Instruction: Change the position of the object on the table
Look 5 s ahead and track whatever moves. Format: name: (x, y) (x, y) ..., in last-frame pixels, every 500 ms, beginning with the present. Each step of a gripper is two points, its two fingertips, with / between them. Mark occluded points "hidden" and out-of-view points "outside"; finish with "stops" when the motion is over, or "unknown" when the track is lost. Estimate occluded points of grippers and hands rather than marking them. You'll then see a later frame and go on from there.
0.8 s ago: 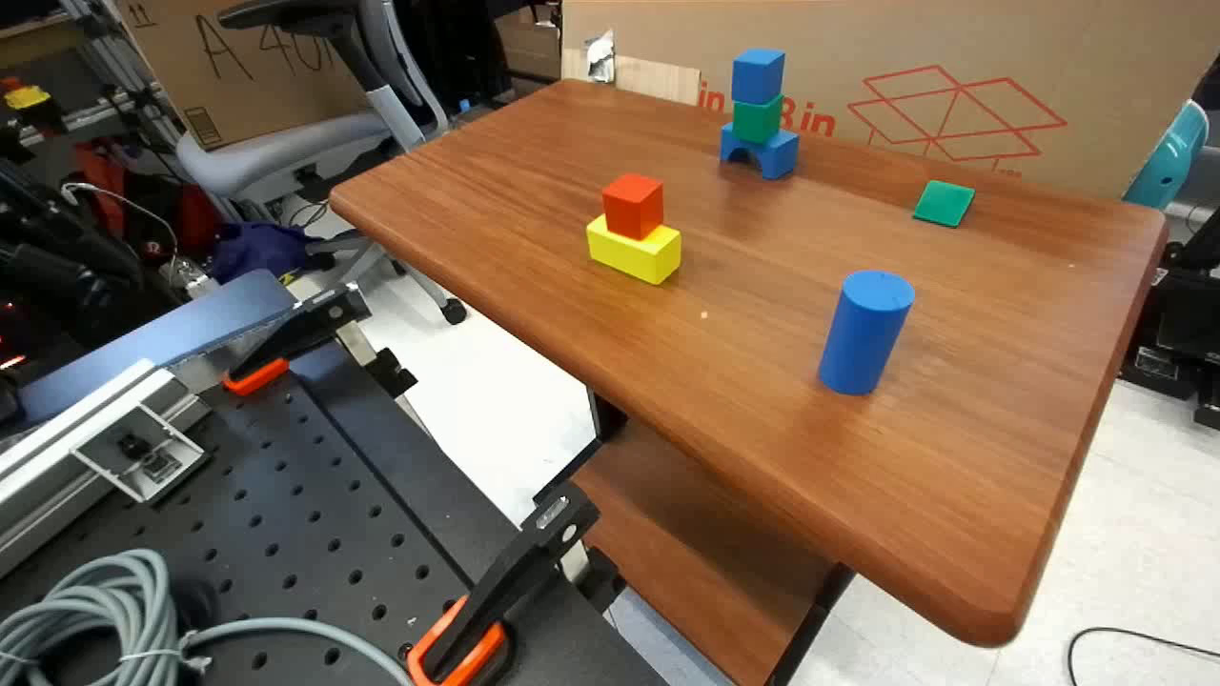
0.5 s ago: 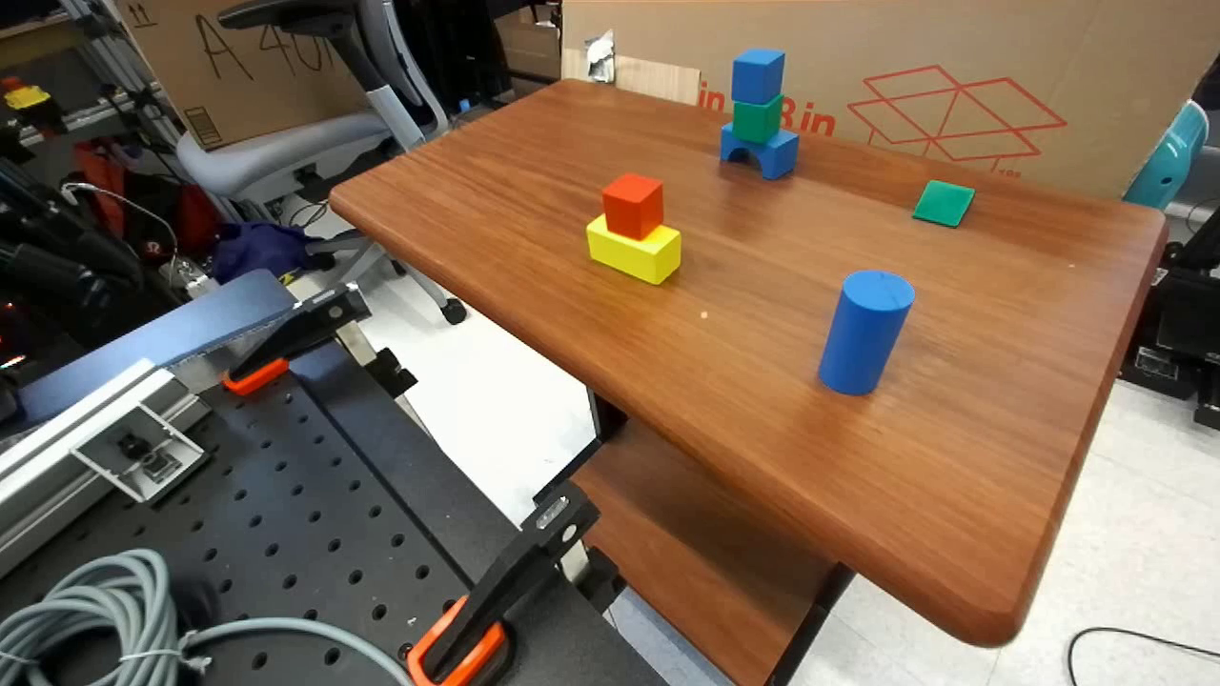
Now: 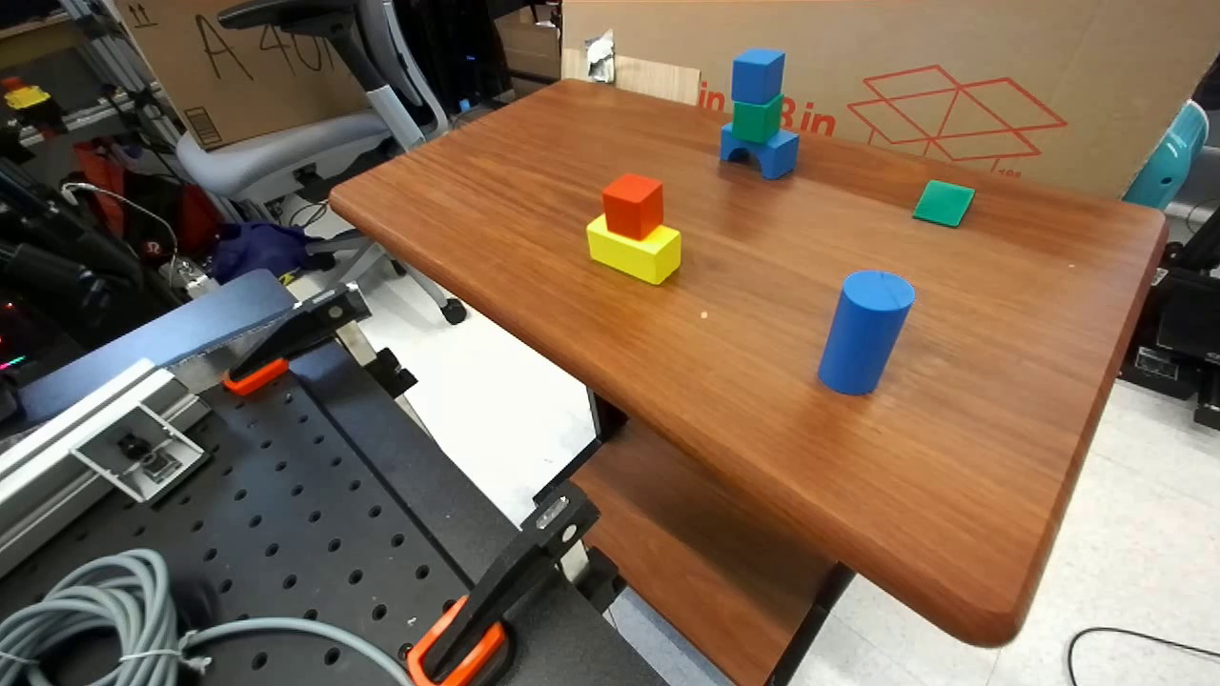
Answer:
blue cylinder: (864, 333) (864, 333) (864, 333) (864, 333) (864, 333) (864, 333) (864, 333) (864, 333) (865, 333) (872, 297) (881, 218)
gripper: outside outside outside outside outside (1146, 77)/(828, 59) (1018, 231)/(794, 184) (974, 315)/(779, 259) (941, 369)/(786, 315) (899, 365)/(835, 342) (898, 261)/(836, 248)

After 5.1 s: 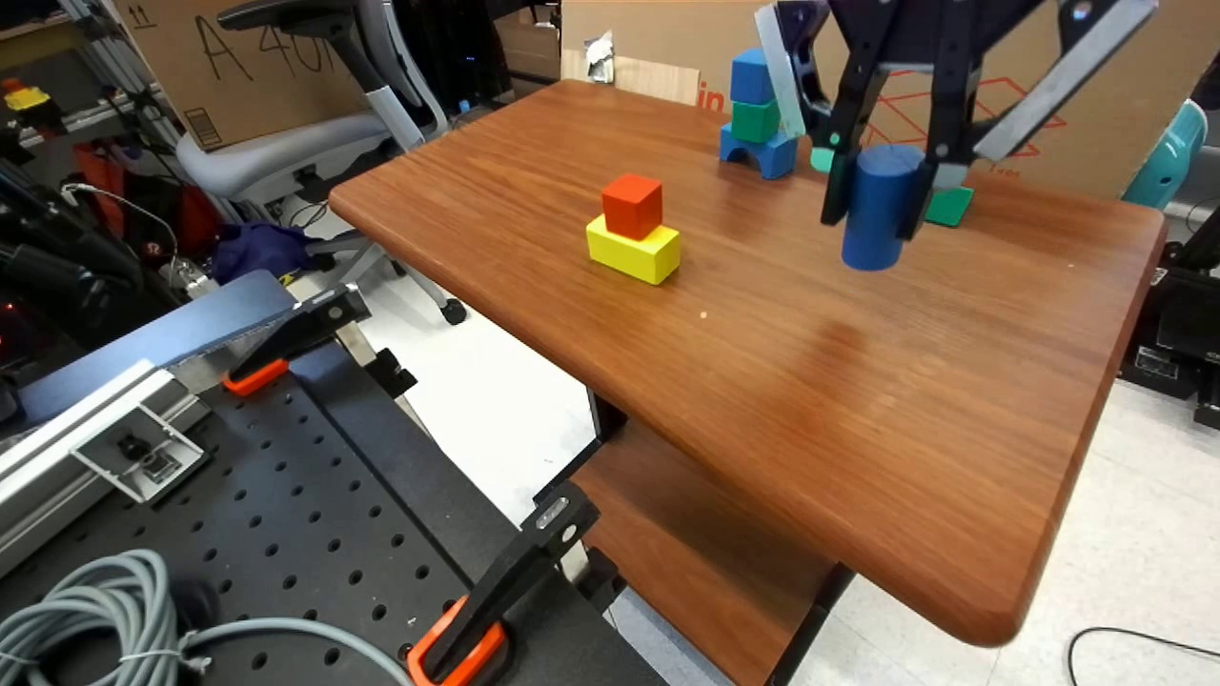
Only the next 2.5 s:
blue cylinder: (883, 208) (816, 145) (755, 141) (732, 183) stops
gripper: (895, 234)/(834, 222) (843, 114)/(791, 106) (757, 165)/(715, 154) (750, 196)/(711, 188) (755, 198)/(668, 181) (733, 46)/(593, 46)

